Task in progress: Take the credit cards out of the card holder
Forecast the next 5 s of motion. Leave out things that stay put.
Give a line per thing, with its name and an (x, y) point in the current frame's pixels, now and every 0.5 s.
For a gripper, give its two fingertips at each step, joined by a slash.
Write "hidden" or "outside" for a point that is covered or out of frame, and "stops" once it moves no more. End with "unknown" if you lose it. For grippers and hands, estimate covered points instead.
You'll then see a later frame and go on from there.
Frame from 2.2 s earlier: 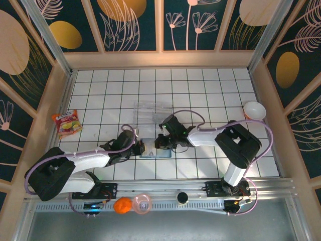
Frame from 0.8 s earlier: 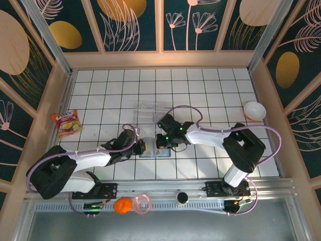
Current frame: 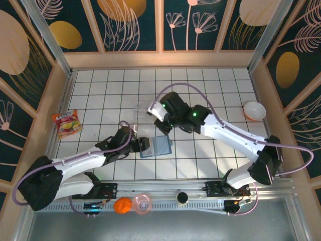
robot's left gripper: (139, 143)/(148, 142) (131, 143)/(146, 141) (127, 140)/(143, 138) (126, 140)/(142, 138) (126, 140)/(142, 138) (126, 140)/(142, 138) (125, 141)/(142, 139) (123, 144)/(138, 141) (120, 146)/(134, 142) (119, 148)/(133, 143) (122, 148)/(134, 145)
robot's right gripper: (156, 122)/(156, 122) (156, 115)/(156, 115) (161, 115)/(161, 115) (161, 117)/(161, 117) (164, 116)/(164, 116) (164, 119)/(164, 117) (153, 113)/(154, 109) (148, 123)/(151, 119) (146, 148)/(151, 145) (143, 151)/(148, 147) (147, 148)/(147, 148)

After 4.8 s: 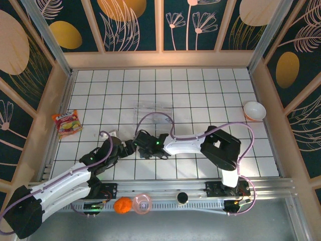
robot's left gripper: (120, 148)/(133, 143) (130, 149)/(135, 147) (141, 145)/(142, 145) (153, 144)/(155, 144) (165, 146)/(167, 146) (146, 140)/(149, 139) (141, 148)/(145, 147) (140, 148)/(143, 147) stops
robot's right gripper: (144, 151)/(148, 148) (148, 148)/(148, 148) (149, 147)/(149, 146) (157, 138)/(162, 137) (168, 138)/(173, 137) (165, 142)/(166, 142) (163, 151)/(163, 151) (157, 145)/(159, 145) (153, 146)/(155, 146) stops

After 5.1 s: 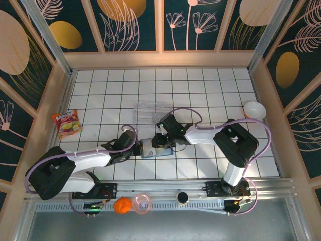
robot's left gripper: (141, 147)/(142, 147) (142, 146)/(142, 146) (142, 146)/(142, 146) (142, 146)/(142, 146) (141, 145)/(141, 145) (147, 144)/(148, 144) stops

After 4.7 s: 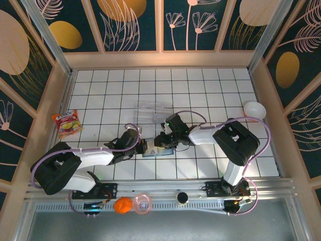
white credit card: (152, 147) (154, 146) (157, 145) (156, 144) (158, 144) (157, 145) (156, 145) stops
robot's left gripper: (146, 145)/(146, 145) (145, 145)/(146, 145) (141, 141)/(146, 141) (137, 147)/(140, 146) (138, 146)/(141, 146) (140, 145)/(142, 145) (141, 144)/(143, 144) (137, 143)/(147, 142) (131, 143)/(146, 141) (128, 140)/(144, 137) (127, 141)/(143, 139)
robot's right gripper: (154, 145)/(157, 146) (158, 145)/(158, 145) (162, 143)/(162, 143) (159, 139)/(159, 139) (162, 139)/(162, 139) (160, 142)/(161, 142) (161, 142)/(161, 142) (156, 121)/(156, 121) (158, 116)/(158, 116) (162, 114)/(162, 114) (163, 117)/(163, 117)

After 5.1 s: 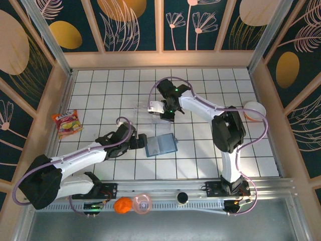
robot's left gripper: (127, 141)/(143, 139) (127, 141)/(143, 139) (126, 140)/(142, 137) (123, 141)/(138, 137) (119, 142)/(134, 137) (119, 143)/(134, 138) (127, 144)/(136, 141) (141, 146)/(143, 145) (145, 146)/(145, 146) stops
robot's right gripper: (163, 118)/(163, 118) (160, 117)/(160, 114) (150, 104)/(152, 101) (150, 134)/(154, 132) (149, 151)/(153, 149) (149, 150)/(153, 147) (151, 148)/(151, 148) (150, 147)/(150, 147) (150, 147)/(150, 147) (162, 146)/(166, 145) (156, 141)/(159, 140)

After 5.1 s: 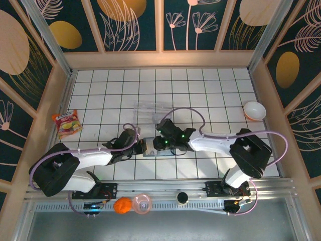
white credit card: (152, 147) (152, 147) (152, 147) (154, 146) (159, 146) (163, 144) (160, 145) (159, 144) (161, 138) (162, 125) (161, 121)
robot's left gripper: (145, 146)/(145, 146) (145, 146)/(146, 146) (146, 146)/(146, 146) (146, 146)/(146, 146) (146, 146)/(146, 146) (146, 146)/(146, 146) (146, 146)/(147, 146) (147, 146)/(147, 146) (144, 144)/(151, 143) (133, 139)/(147, 136) (122, 141)/(138, 137)
robot's right gripper: (156, 144)/(159, 144) (154, 146)/(157, 146) (156, 147)/(158, 147) (157, 147)/(157, 147) (163, 145)/(163, 145) (167, 143)/(167, 143) (164, 145)/(165, 145) (161, 144)/(161, 144) (158, 128)/(158, 128) (160, 119)/(160, 118) (160, 115)/(160, 115)

